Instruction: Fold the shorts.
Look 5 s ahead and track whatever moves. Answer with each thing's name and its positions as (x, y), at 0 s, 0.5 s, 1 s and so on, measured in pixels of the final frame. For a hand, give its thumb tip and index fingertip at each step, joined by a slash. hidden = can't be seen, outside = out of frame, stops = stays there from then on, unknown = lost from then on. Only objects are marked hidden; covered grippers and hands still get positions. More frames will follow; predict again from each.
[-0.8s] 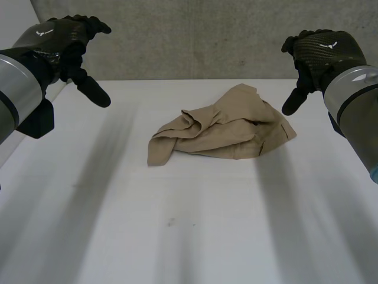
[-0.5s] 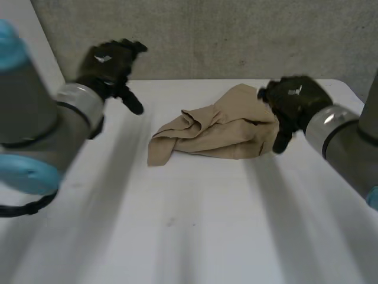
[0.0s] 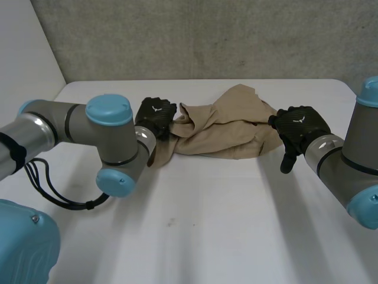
khaki shorts: (224, 128) (188, 116) (180, 119) (194, 147) (222, 185) (222, 182) (222, 166) (179, 80) (190, 138) (197, 172) (197, 169)
left black-gloved robot hand: (166, 137)/(175, 118) (162, 72)/(169, 52) (145, 62)/(148, 38) (140, 102)/(140, 71) (142, 162)/(143, 116) (147, 190)/(153, 148) (142, 183)/(146, 167) outside outside (142, 181)/(151, 129) (161, 249)/(173, 205)
right black-gloved robot hand: (285, 171)/(270, 122) (239, 196)/(232, 151) (245, 154)/(239, 121) (254, 138)/(241, 109) (268, 152)/(246, 109) (274, 180)/(257, 148) (282, 170)/(271, 148) outside outside (273, 152)/(249, 111) (290, 181)/(264, 155)

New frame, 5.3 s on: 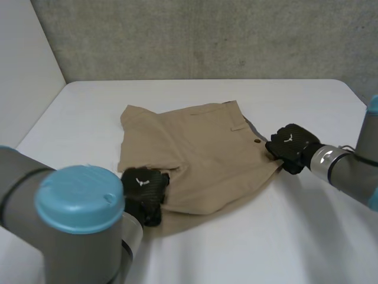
khaki shorts: (196, 163) (206, 149) (214, 138) (217, 139) (221, 141) (221, 140) (220, 138) (230, 140) (254, 147) (228, 142) (226, 149)
left black-gloved robot hand: (156, 222)/(166, 189) (145, 162)/(152, 138) (137, 117)/(142, 100) (141, 135)/(148, 113) (145, 153)/(155, 126) (145, 159)/(157, 132) (142, 161)/(155, 128) (134, 168)/(148, 124) (131, 168)/(142, 122) (132, 156)/(143, 106) (162, 165)/(172, 120)
right black-gloved robot hand: (285, 167)/(269, 153) (278, 138)/(266, 122) (271, 117)/(263, 100) (267, 128)/(257, 109) (262, 140)/(252, 118) (255, 134)/(247, 107) (267, 144)/(254, 106) (299, 156)/(283, 126) (342, 138)/(328, 120) (194, 157)/(181, 147) (223, 161)/(209, 138)

